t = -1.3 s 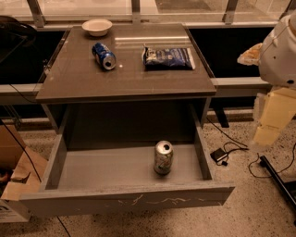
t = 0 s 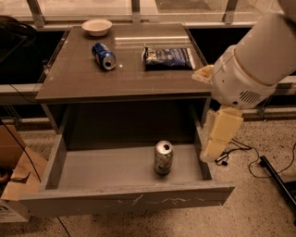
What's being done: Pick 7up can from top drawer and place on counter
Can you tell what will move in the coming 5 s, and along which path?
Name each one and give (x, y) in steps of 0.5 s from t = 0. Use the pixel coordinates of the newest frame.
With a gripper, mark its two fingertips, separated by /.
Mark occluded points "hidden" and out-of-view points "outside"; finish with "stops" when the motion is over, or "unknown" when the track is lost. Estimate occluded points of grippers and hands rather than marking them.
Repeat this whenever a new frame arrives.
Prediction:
silver 7up can: (163, 157) (163, 157) (163, 157) (163, 157) (163, 157) (163, 157) (163, 157) (163, 157) (163, 143) (163, 119) (162, 89)
robot gripper with yellow fingers: (206, 158)/(193, 76) (194, 161)/(183, 88) (190, 162)/(179, 93) (177, 166)/(173, 105) (165, 170)/(170, 116) (159, 169)/(165, 123) (155, 169)/(160, 135) (152, 164)/(155, 140) (151, 147)/(152, 129) (151, 122)/(150, 105) (150, 91)/(148, 74)

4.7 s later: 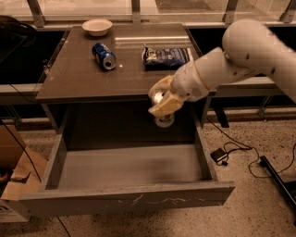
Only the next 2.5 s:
silver 7up can: (163, 109) (162, 79) (161, 59) (162, 51) (165, 56) (165, 67)
robot gripper with yellow fingers: (151, 112)/(149, 94) (149, 80)/(148, 64) (149, 58)/(149, 43) (149, 48)/(151, 34) (152, 52)/(154, 39) (153, 64)/(156, 49)

